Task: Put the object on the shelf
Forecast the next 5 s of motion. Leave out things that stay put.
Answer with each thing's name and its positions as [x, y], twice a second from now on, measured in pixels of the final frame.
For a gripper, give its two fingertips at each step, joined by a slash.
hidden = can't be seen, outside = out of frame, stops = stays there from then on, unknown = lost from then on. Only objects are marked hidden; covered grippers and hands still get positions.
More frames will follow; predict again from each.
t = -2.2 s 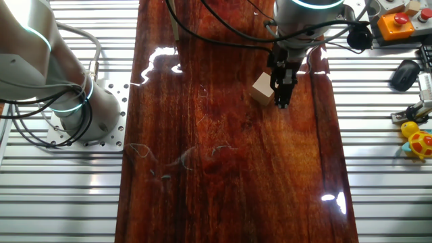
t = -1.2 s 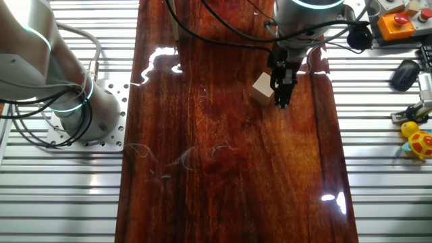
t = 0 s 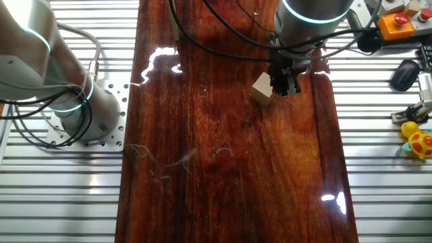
gripper: [273, 85]/[276, 93] [274, 89]/[274, 89] [274, 89]/[274, 89] [274, 89]/[274, 89] [274, 89]/[274, 89] [278, 84]/[278, 85] [276, 75]/[284, 82] [272, 71]/[289, 85] [265, 72]/[290, 91] [257, 74]/[284, 96] [257, 76]/[282, 98]

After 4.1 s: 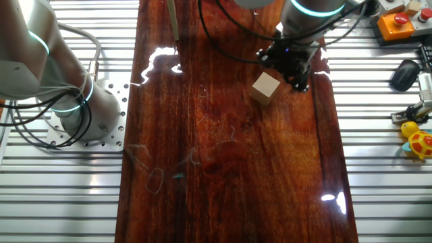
wooden cube: [265, 89] [265, 89] [265, 89] [265, 89] [264, 83] [263, 77] [266, 71] [270, 68] [268, 65] [264, 44] [260, 22]
gripper: [263, 71]/[290, 93] [257, 73]/[283, 95] [257, 79]/[281, 98] [258, 78]/[278, 95] [261, 81]/[274, 93] [260, 69]/[275, 82] [262, 61]/[278, 75] [266, 60]/[282, 73] [266, 59]/[283, 73] [257, 28]/[274, 43] [255, 5]/[273, 20]

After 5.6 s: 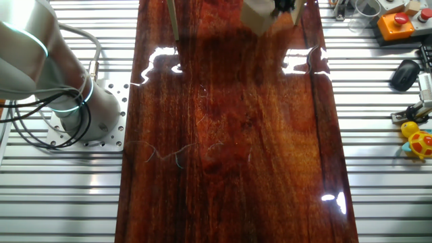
gripper: outside/[272, 15] outside outside outside outside outside outside outside outside stops

